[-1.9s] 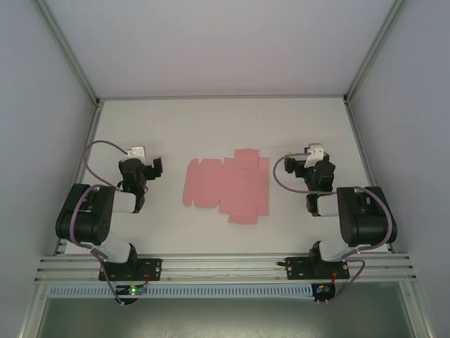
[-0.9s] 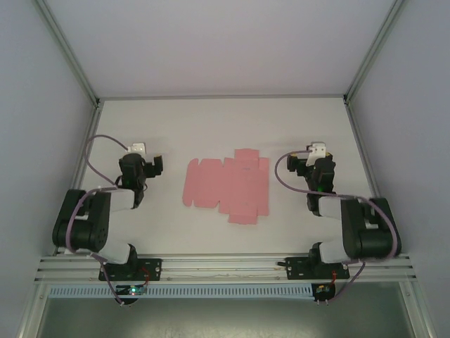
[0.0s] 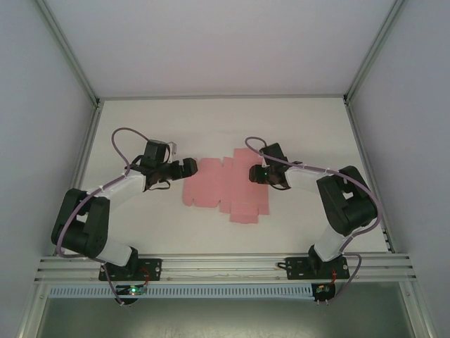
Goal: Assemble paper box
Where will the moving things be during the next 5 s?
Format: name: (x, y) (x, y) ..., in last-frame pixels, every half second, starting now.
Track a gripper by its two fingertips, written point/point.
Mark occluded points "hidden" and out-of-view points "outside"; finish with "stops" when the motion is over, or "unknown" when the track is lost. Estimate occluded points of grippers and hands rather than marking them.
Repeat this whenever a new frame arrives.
pink paper box: (229, 184) (227, 177) (231, 169) (234, 170) (235, 152) (230, 145) (226, 155) (225, 174) (225, 189) stops
robot's left gripper: (176, 170)/(195, 165) (184, 176)/(201, 169) (200, 162)/(202, 161) (201, 159)/(201, 159) (190, 151)/(190, 151) (181, 154)/(181, 154) (164, 161)/(174, 161) (144, 174)/(167, 167) (163, 154)/(186, 149) (186, 152)/(206, 152) (193, 153)/(214, 153)
robot's right gripper: (252, 173)/(261, 174) (253, 166)/(260, 167) (255, 164)/(261, 165) (254, 167)/(265, 169) (271, 156)/(286, 155) (267, 155)/(270, 152) (264, 158)/(264, 158) (254, 161)/(254, 161) (240, 160)/(240, 159) stops

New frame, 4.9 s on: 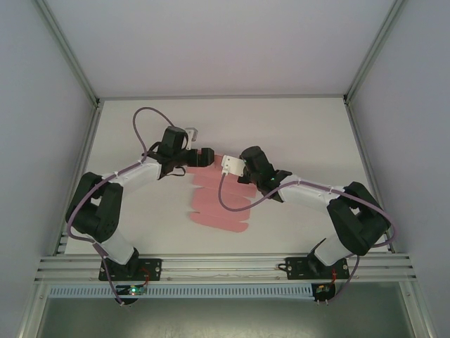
pink paper box: (223, 192) (223, 187) (222, 181) (221, 180) (220, 181) (220, 181) (224, 179) (226, 178) (226, 180) (227, 183) (229, 184)
robot's left gripper: (193, 153)/(213, 153) (192, 153)/(213, 151) (170, 156)/(193, 154) (159, 174)/(181, 168) (174, 167)/(192, 162) (185, 168)/(201, 166) (183, 169)/(202, 166) (167, 172)/(189, 168) (139, 168)/(162, 158) (165, 153)/(185, 148) (181, 157)/(197, 156)

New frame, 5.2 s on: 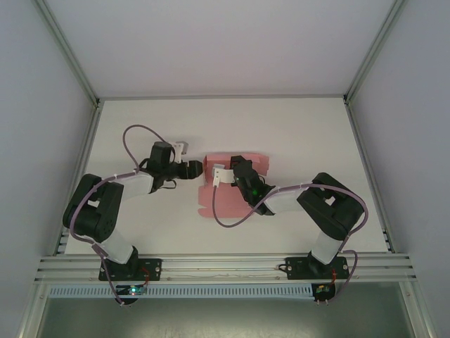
robot's left gripper: (189, 164)/(203, 165) (194, 171)/(207, 173) (200, 167)/(211, 170) (206, 162)/(216, 166) (208, 160)/(215, 163) (208, 160)/(213, 161) (207, 160)/(209, 161) (204, 162)/(205, 162) stops

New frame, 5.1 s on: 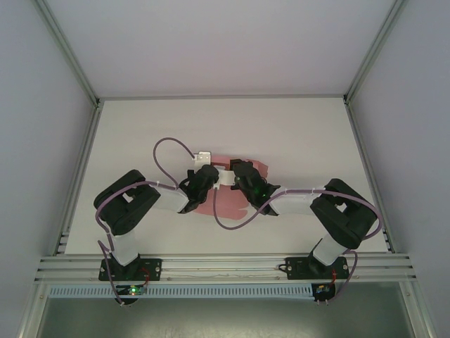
pink paper box: (225, 184) (217, 187) (212, 184) (212, 185) (214, 187) (212, 187) (212, 184) (211, 182) stops
robot's left gripper: (204, 164)/(206, 164) (196, 165)/(197, 165) (191, 162)/(192, 162) (192, 163)/(193, 163) (194, 165)/(196, 165) (193, 167)/(195, 167) (192, 165)/(193, 165) (182, 162)/(184, 162) stops
robot's right gripper: (232, 161)/(232, 160) (234, 162)/(239, 148) (244, 157)/(262, 134) (245, 153)/(265, 133) (235, 158)/(253, 138) (229, 156)/(248, 138) (225, 152)/(247, 137) (241, 160)/(265, 146) (247, 174)/(269, 163) (240, 163)/(262, 152) (237, 164)/(258, 153)

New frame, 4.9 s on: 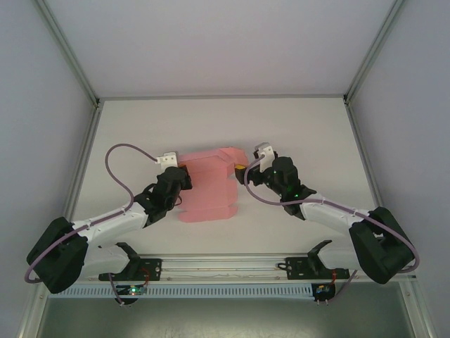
robot's right gripper: (237, 164)/(258, 153) (232, 162)/(252, 150) (222, 165)/(242, 153) (219, 165)/(241, 154) (231, 161)/(254, 149) (272, 145)/(298, 140) (258, 149)/(279, 143) (246, 158)/(264, 149) (238, 164)/(252, 153) (230, 171)/(240, 159) (224, 174)/(231, 162)

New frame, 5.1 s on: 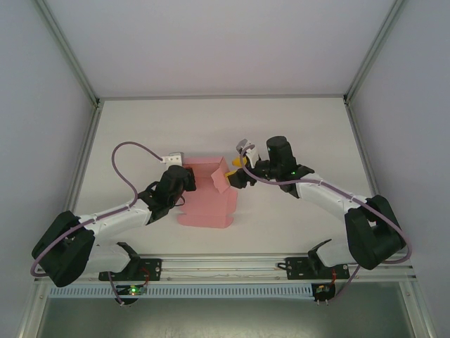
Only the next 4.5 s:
pink paper box: (207, 192) (208, 190) (209, 187) (213, 182) (217, 175) (220, 169) (219, 173) (218, 177) (217, 183) (218, 187)
robot's right gripper: (224, 175)/(231, 163) (222, 180)/(228, 167) (218, 170)/(226, 162) (225, 153)/(225, 153) (227, 147)/(228, 147) (231, 138)/(231, 138) (228, 140)/(228, 140) (226, 147)/(232, 143) (216, 154)/(236, 138) (231, 159)/(252, 142)

